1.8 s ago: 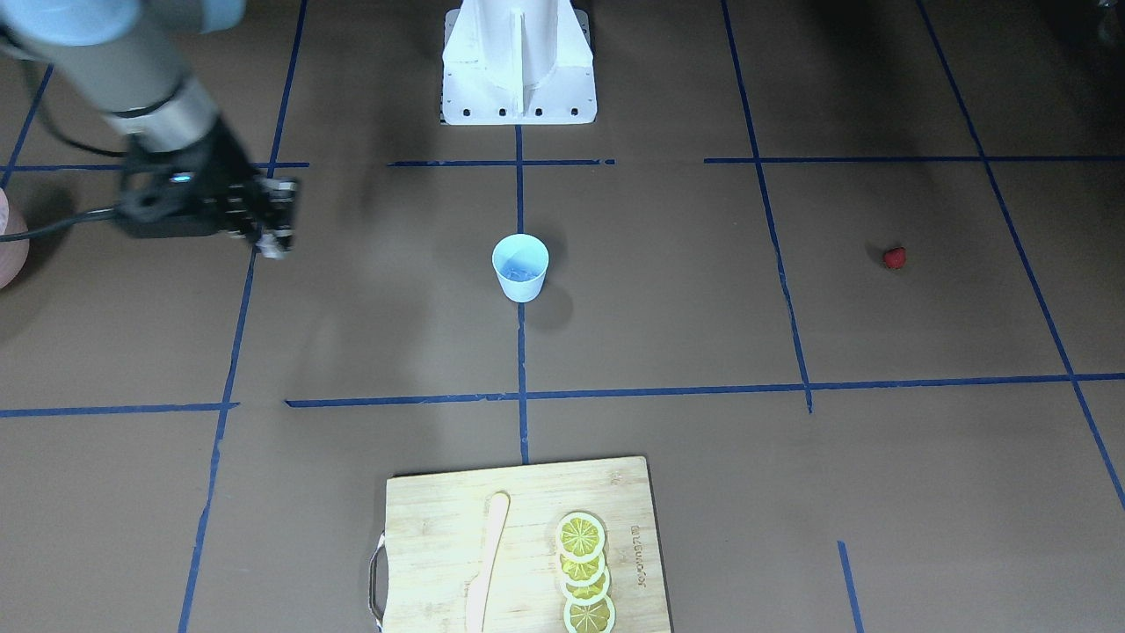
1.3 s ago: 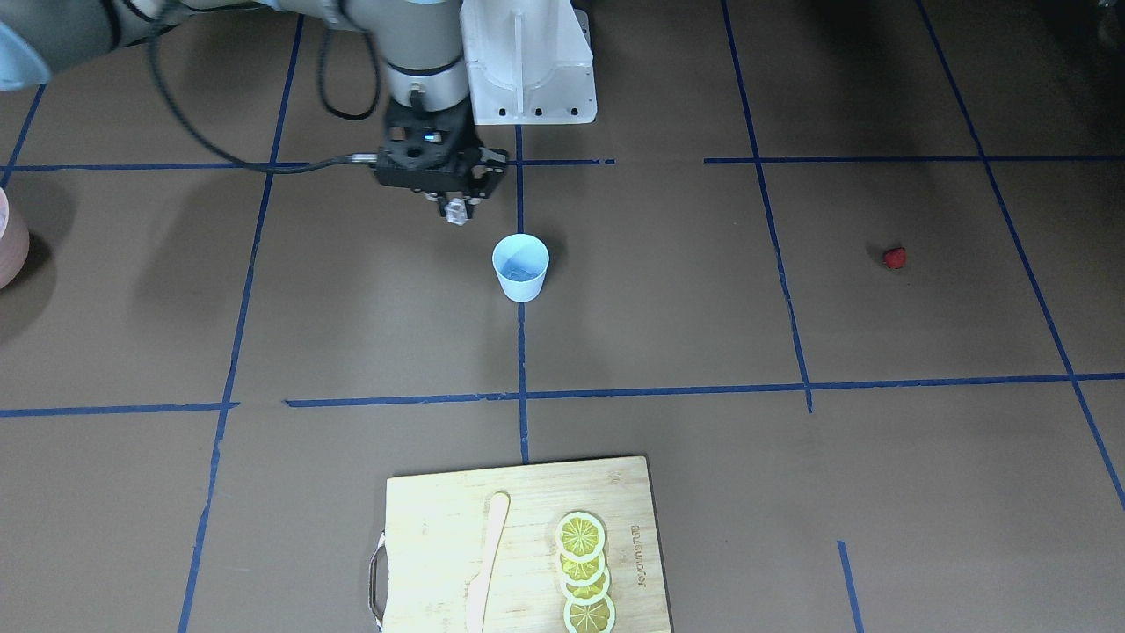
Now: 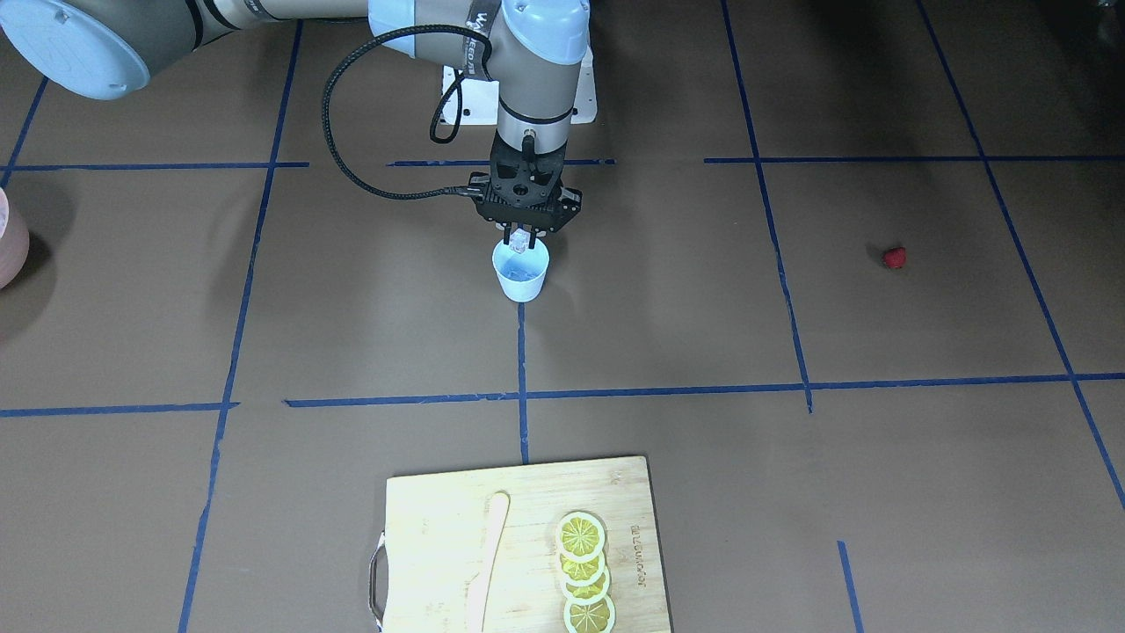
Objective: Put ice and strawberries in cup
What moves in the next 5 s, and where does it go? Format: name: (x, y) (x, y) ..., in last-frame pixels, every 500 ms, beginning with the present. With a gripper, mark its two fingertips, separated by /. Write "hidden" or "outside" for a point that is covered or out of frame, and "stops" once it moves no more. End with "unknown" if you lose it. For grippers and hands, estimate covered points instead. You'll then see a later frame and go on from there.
clear ice cube: (519, 241) hidden hidden (517, 269) stops
left gripper: (506, 239)/(533, 241) (490, 250)/(529, 256) (472, 261)/(523, 271) (257, 314)/(298, 326) outside outside outside outside outside outside outside
right gripper: outside outside outside outside outside outside outside outside (995, 255)/(1060, 260) (946, 257)/(1010, 262) (886, 260)/(947, 264)

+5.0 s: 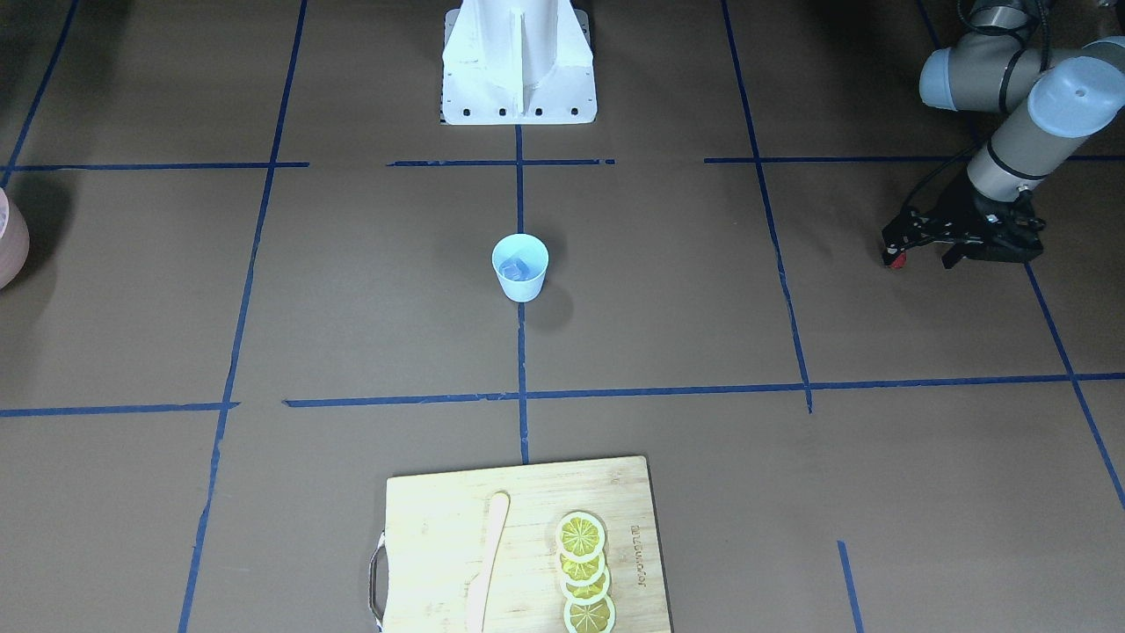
red strawberry: (895, 257) (895, 257) (895, 257) (896, 258) (895, 256) (891, 249) (861, 237) (815, 221) (699, 223) (594, 230) (568, 246)
right gripper: (886, 260)/(947, 264) (878, 260)/(938, 264) (878, 261)/(927, 263) (881, 261)/(916, 263) (883, 259)/(908, 259) (877, 251)/(903, 251) (847, 239)/(874, 240) (801, 225)/(827, 226) (687, 226)/(711, 226) (583, 230)/(607, 228) (555, 235)/(585, 234)

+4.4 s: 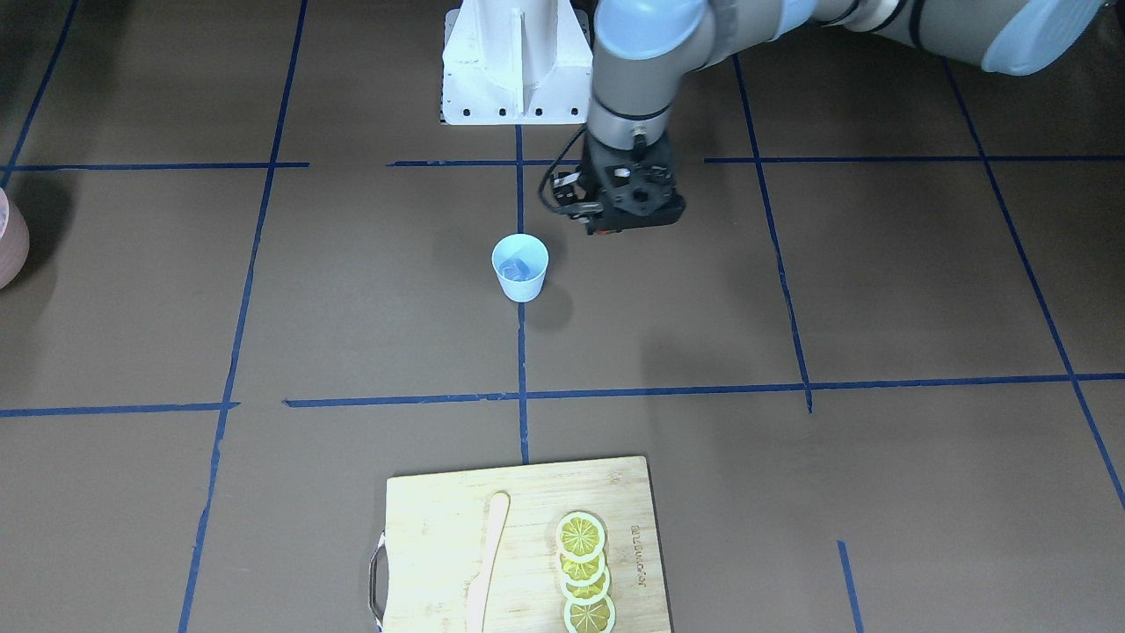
red strawberry: (599, 227) (574, 243) (548, 259) (522, 276) stops
right gripper: (589, 229)/(612, 227) (561, 234)/(589, 232) (533, 240)/(567, 238) (504, 245)/(544, 244) (630, 262)/(676, 264) (831, 280)/(880, 281) (1011, 292)/(1060, 288) outside outside outside outside

